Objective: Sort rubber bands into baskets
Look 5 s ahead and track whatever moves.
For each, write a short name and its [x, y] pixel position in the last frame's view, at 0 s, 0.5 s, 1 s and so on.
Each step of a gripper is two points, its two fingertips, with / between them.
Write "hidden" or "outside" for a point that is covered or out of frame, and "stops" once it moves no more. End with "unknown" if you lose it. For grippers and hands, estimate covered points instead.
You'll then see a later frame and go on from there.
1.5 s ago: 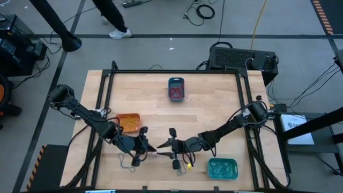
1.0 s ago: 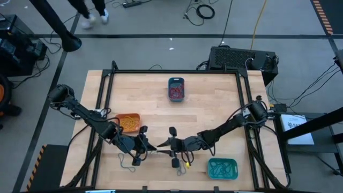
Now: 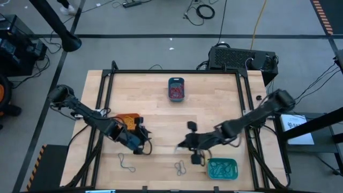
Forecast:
grey-green rubber band: [176, 150] hidden hidden hidden hidden hidden hidden [220, 169] [220, 169] [220, 169] hidden
robot's left gripper: [151, 133]/[151, 138] [151, 123]/[151, 128] [152, 121]/[152, 125] [152, 122]/[152, 127] [152, 125]/[152, 130] [149, 147]/[148, 151] [130, 163]/[130, 168] [134, 160]/[133, 165] stops
robot's right gripper: [177, 146]/[177, 146] [208, 171]/[208, 171] [220, 166]/[220, 166] [221, 161]/[221, 161] [221, 163]/[222, 160] [201, 162]/[201, 158] [187, 163]/[187, 158] [180, 167]/[179, 164] [180, 169]/[179, 166] [183, 170]/[181, 167] [185, 169]/[184, 168]

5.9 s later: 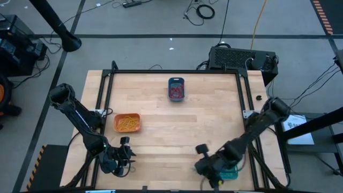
grey-green rubber band: [196, 169] hidden hidden [227, 169] [225, 169] [225, 169] hidden [225, 169] stops
robot's left gripper: [136, 156]/[135, 161] [140, 155]/[139, 160] [141, 153]/[140, 159] [141, 153]/[140, 159] [141, 153]/[140, 159] [141, 153]/[140, 159] [137, 159]/[136, 164] [132, 165]/[131, 170] [131, 165]/[130, 170] [142, 145]/[141, 150] [132, 134]/[132, 139]
robot's right gripper: [198, 170]/[198, 170] [223, 165]/[223, 165] [234, 167]/[234, 167] [227, 167]/[227, 167] [226, 164]/[226, 164] [226, 164]/[226, 161] [210, 164]/[210, 161] [185, 169]/[184, 166] [160, 167]/[159, 164] [139, 169]/[137, 166] [131, 158]/[129, 155]

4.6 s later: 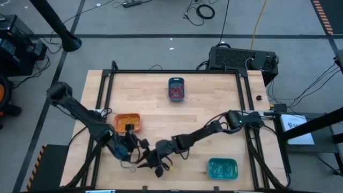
grey-green rubber band: [125, 164] [125, 164] [125, 164] [125, 164] [124, 161] hidden hidden [228, 169] [226, 171] [225, 170] [223, 169]
robot's left gripper: [141, 142]/[141, 147] [132, 134]/[132, 139] [128, 129]/[128, 134] [127, 128]/[127, 133] [128, 129]/[128, 134] [130, 130]/[130, 135] [133, 130]/[133, 135] [133, 130]/[134, 135] [135, 132]/[136, 137] [136, 134]/[137, 139] [147, 137]/[147, 142]
robot's right gripper: [138, 167]/[137, 165] [128, 157]/[127, 155] [132, 169]/[130, 167] [135, 174]/[132, 170] [135, 169]/[134, 166] [148, 159]/[148, 159] [192, 157]/[192, 157] [225, 168]/[225, 168] stops

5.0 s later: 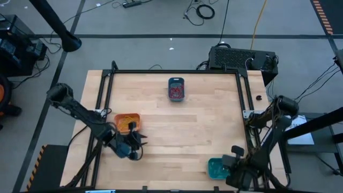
robot's left gripper: [147, 137]/[147, 142] [159, 136]/[159, 141] [165, 128]/[164, 133] [160, 115]/[160, 120] [145, 104]/[146, 108] [141, 107]/[142, 111] [140, 103]/[141, 107] stops
robot's right gripper: [227, 166]/[227, 166] [226, 163]/[227, 162] [222, 161]/[224, 154] [211, 136]/[211, 132] [214, 125]/[214, 125] [209, 117]/[209, 117] [210, 113]/[210, 113] [212, 115]/[212, 115] stops

